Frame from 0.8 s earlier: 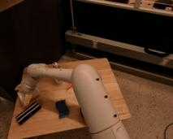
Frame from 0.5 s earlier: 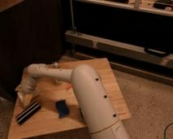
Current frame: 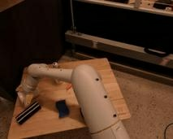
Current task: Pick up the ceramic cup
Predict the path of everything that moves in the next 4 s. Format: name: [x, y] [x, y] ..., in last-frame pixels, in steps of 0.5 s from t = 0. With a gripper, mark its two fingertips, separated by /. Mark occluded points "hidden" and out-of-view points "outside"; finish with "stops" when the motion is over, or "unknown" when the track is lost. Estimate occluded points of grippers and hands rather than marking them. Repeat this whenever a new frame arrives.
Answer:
white ceramic cup: [27, 96] [27, 96] [27, 96] [27, 96] [28, 97] [27, 98] [28, 98] [29, 97] [31, 94]
robot's right gripper: [22, 107]/[13, 93] [21, 106]/[15, 96] [21, 106]/[14, 96] [20, 106]/[15, 99] [18, 102]/[18, 102] [21, 99]/[20, 98] [23, 97]/[23, 97] [27, 96]/[26, 95] [29, 92]/[29, 91]

